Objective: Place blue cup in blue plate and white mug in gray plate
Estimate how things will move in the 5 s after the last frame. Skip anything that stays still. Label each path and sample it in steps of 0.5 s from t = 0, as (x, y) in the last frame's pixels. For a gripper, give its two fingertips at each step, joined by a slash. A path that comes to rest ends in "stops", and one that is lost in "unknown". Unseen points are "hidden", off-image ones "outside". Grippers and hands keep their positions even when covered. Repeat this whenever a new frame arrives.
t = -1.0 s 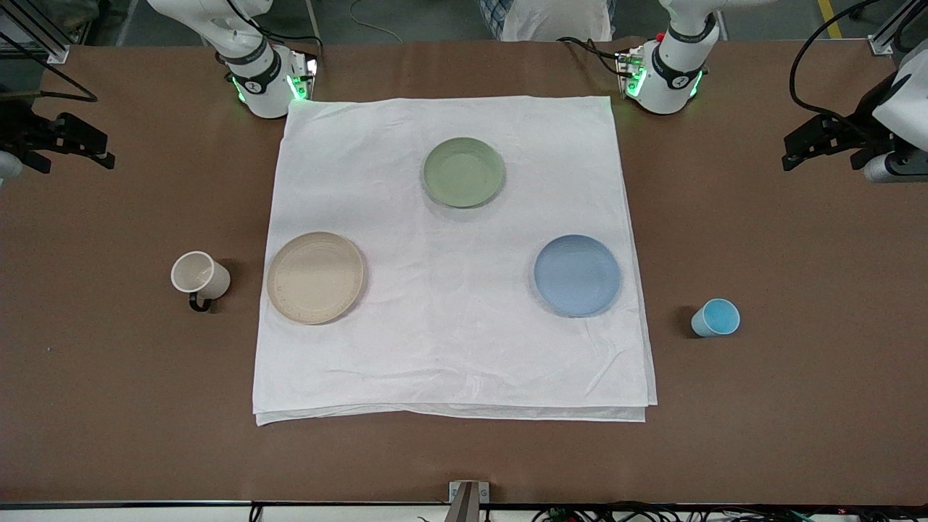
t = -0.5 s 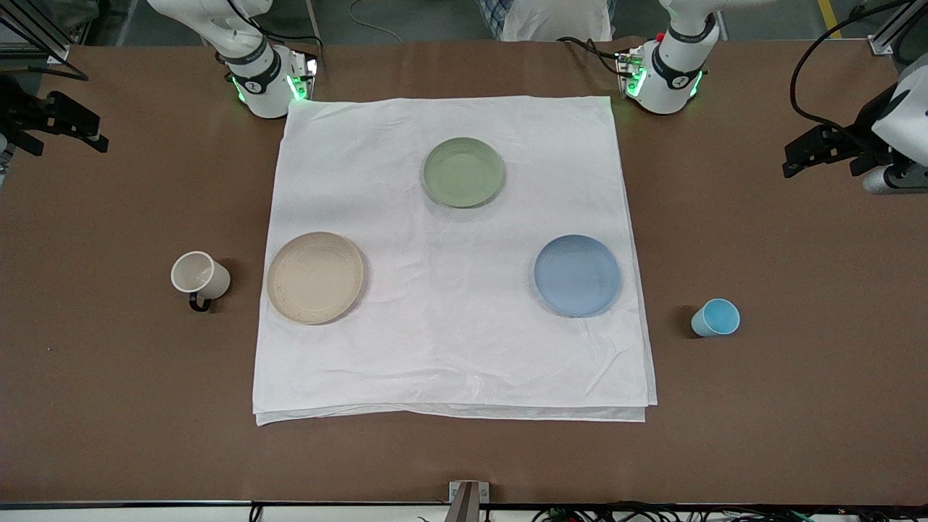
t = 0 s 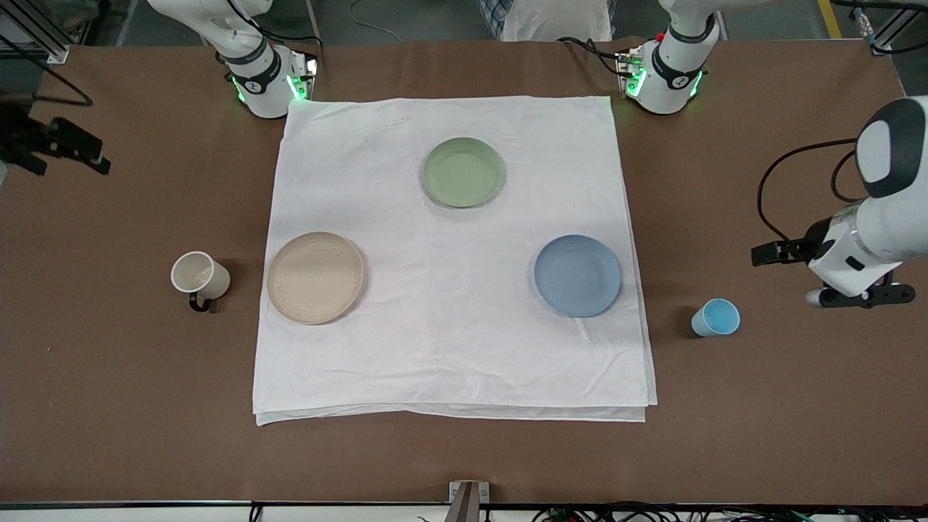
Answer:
white mug with black handle: (200, 277) (200, 277) (200, 277) (206, 271) (205, 266) (296, 261) (320, 259) stops
blue cup: (715, 318) (715, 318) (715, 318) (715, 318) (708, 316) (642, 294) (594, 275) (571, 272) stops
robot's left gripper: (755, 261)/(805, 258) (729, 299)/(772, 296) (721, 313)/(758, 310) (716, 313)/(734, 312) (720, 318)/(722, 318) (659, 296)/(661, 296) (601, 275)/(603, 275) (583, 270)/(585, 270) (584, 285)/(603, 279) (641, 310)/(684, 294) (734, 271)/(790, 263)
robot's right gripper: (48, 172)/(106, 171) (123, 292)/(168, 293) (174, 300)/(213, 301) (192, 292)/(217, 293) (196, 290)/(204, 290) (285, 280)/(292, 281) (310, 278)/(317, 279) (277, 278)/(308, 283) (122, 255)/(169, 256) (86, 249)/(136, 250) (80, 237)/(131, 238)

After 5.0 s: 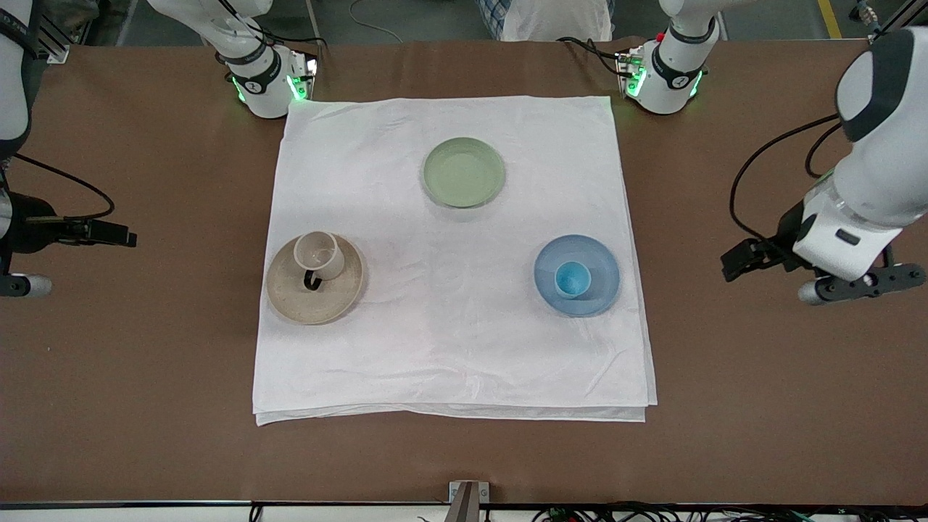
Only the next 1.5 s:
robot's left gripper: (727, 277)/(781, 267) (781, 206)/(845, 199) (770, 172)/(833, 169) (764, 165)/(825, 166)
robot's right gripper: (82, 239)/(133, 240) (63, 189)/(119, 189) (55, 148)/(111, 147) (58, 148)/(114, 148)

